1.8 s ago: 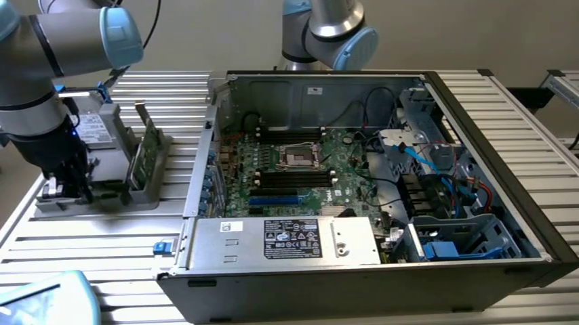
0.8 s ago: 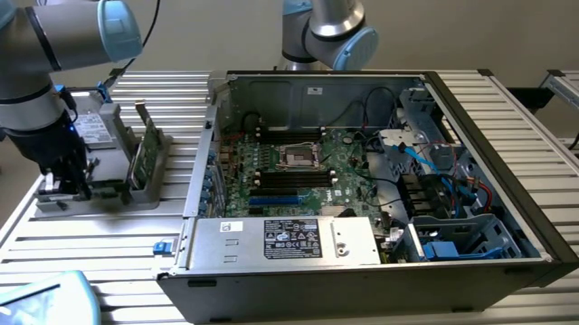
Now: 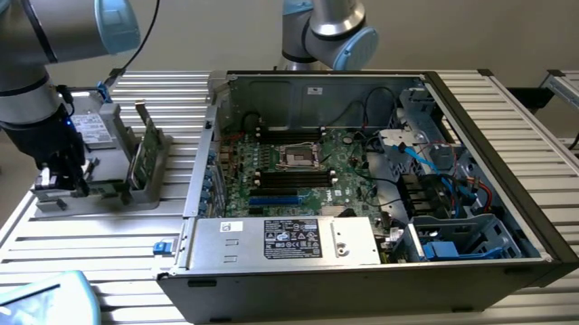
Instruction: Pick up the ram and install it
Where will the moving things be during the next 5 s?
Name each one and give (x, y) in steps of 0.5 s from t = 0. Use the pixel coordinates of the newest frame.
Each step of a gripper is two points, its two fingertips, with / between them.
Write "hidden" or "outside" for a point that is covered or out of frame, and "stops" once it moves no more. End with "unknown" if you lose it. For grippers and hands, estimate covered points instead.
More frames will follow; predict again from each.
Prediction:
green RAM stick: (77, 191) (69, 185) (64, 176) (61, 165) (67, 157) (73, 148) (81, 138) (96, 135) (110, 132) (124, 129) (138, 126)
gripper: (81, 191)/(80, 193) (76, 184)/(75, 186) (71, 176)/(70, 178) (71, 167)/(70, 169) (77, 158)/(76, 160) (83, 149)/(83, 151) (91, 139)/(90, 141) (103, 133)/(102, 135) (117, 132)/(117, 134) (132, 130)/(132, 132) (147, 128)/(147, 130)

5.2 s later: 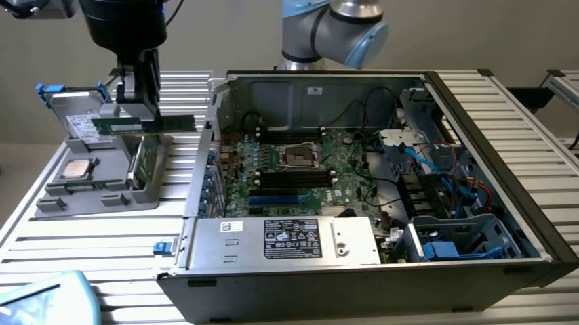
green RAM stick: (144, 125) (159, 123) (175, 122) (192, 121) (209, 120) (226, 119) (243, 118) (259, 118) (275, 119) (291, 121) (296, 124)
gripper: (153, 127)/(153, 130) (169, 126)/(168, 128) (184, 125)/(184, 127) (200, 124)/(200, 126) (217, 123)/(217, 125) (233, 122)/(234, 124) (250, 122)/(250, 124) (266, 121)/(267, 123) (283, 121)/(284, 123) (298, 123)/(299, 125) (308, 127)/(309, 129)

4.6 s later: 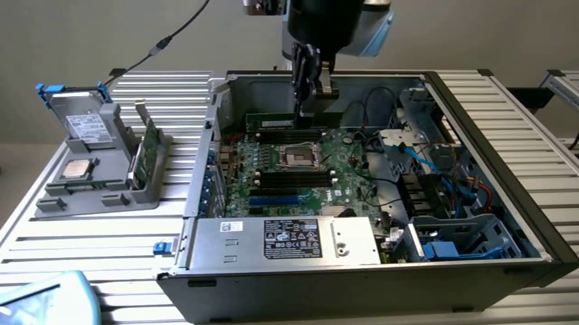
green RAM stick: (294, 121) (296, 124) (298, 127) (300, 131) (303, 134) (302, 135) (302, 137) (301, 139) (301, 141) (301, 144) (301, 146)
gripper: (301, 124)/(302, 126) (309, 128)/(310, 130) (309, 132)/(310, 134) (309, 135)/(309, 137) (308, 137)/(308, 139) (307, 138)/(307, 140) (306, 138)/(306, 140) (305, 141)/(306, 143) (306, 144)/(306, 146) stops

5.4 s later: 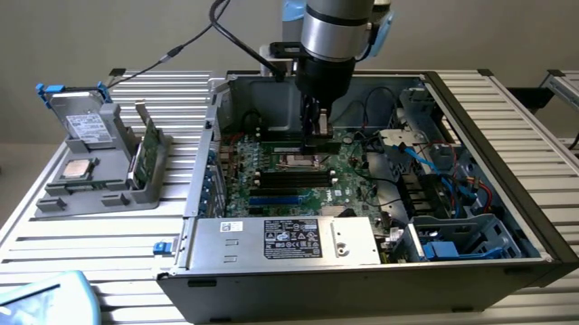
green RAM stick: (300, 148) (300, 151) (300, 154) (300, 158) (299, 161) (299, 164) (297, 168) (296, 170) stops
gripper: (306, 150)/(306, 152) (305, 154)/(306, 155) (305, 157)/(305, 159) (304, 160)/(305, 162) (304, 163)/(304, 165) (303, 166)/(304, 168) (301, 169)/(302, 171) (300, 172)/(300, 174) stops

